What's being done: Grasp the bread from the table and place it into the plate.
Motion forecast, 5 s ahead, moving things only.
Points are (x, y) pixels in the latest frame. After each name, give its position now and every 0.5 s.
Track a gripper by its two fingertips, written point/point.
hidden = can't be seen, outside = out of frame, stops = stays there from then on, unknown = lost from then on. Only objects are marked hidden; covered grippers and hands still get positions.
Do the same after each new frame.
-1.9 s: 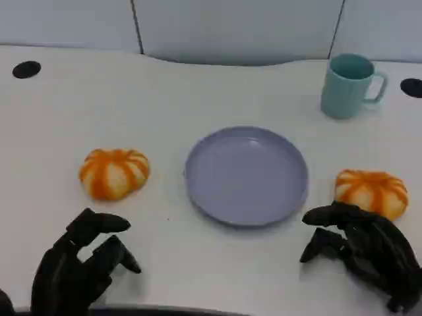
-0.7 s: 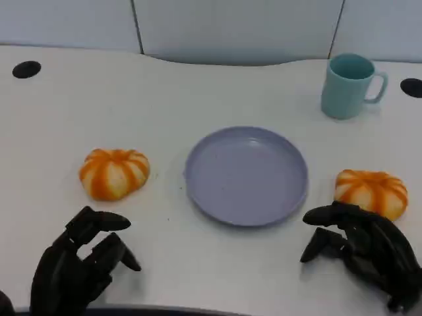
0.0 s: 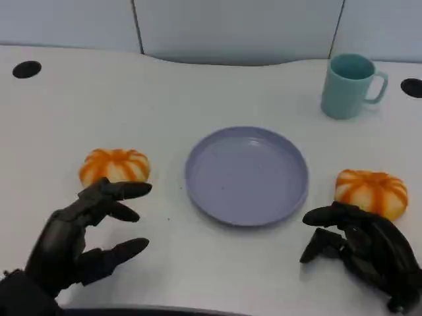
left gripper: (147, 242)/(150, 188) (150, 234)/(149, 159) (142, 214)/(150, 124) (135, 200)/(148, 110) (122, 187)/(131, 108) (123, 186)/(127, 126) (128, 191)/(129, 130) (134, 199)/(132, 138) (139, 213)/(137, 156) (140, 216)/(138, 159) (136, 214)/(137, 163)
right gripper: (301, 261)/(304, 219) (301, 262)/(303, 220) (299, 263)/(302, 221) (299, 262)/(301, 221) (299, 263)/(301, 221) (299, 264)/(301, 223) (301, 264)/(303, 223) (302, 266)/(305, 224) (302, 271)/(304, 228) (303, 274)/(305, 231) (303, 275)/(305, 233)

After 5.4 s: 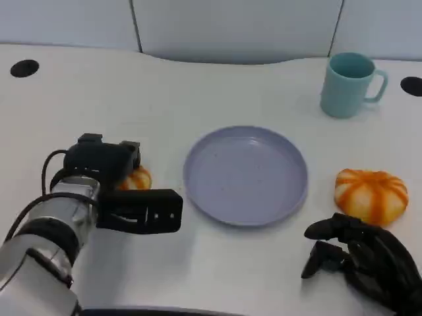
orange striped bread roll: (118, 181) (117, 182) (126, 157) (144, 130) (177, 123) (216, 126) (239, 143) (237, 168) (232, 181) stops
left gripper: (133, 212)/(136, 166) (130, 210)/(132, 170) (136, 185)/(135, 145) (152, 156)/(152, 118) (181, 150)/(187, 114) (214, 153)/(226, 118) (231, 170)/(250, 135) (231, 187)/(255, 147) (228, 195)/(259, 145) (226, 197)/(263, 138) (224, 197)/(263, 138)
right gripper: (303, 276)/(306, 234) (304, 276)/(306, 234) (303, 274)/(305, 231) (301, 272)/(302, 228) (299, 270)/(299, 227) (297, 269)/(297, 226) (295, 268)/(296, 226) (294, 270)/(294, 228) stops

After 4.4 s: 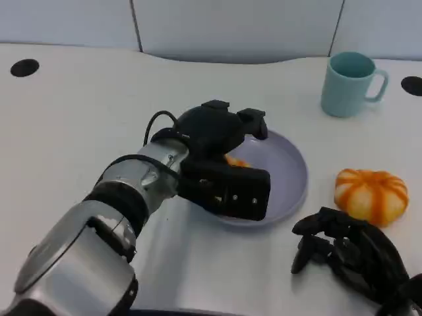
left gripper: (226, 197)/(263, 138) (225, 197)/(263, 138) (223, 197)/(264, 138) (223, 183)/(260, 128) (222, 165)/(255, 115) (201, 171)/(226, 113) (180, 177)/(196, 112) (159, 188)/(169, 119) (144, 220)/(152, 164) (141, 246)/(139, 208) (144, 258)/(132, 225)

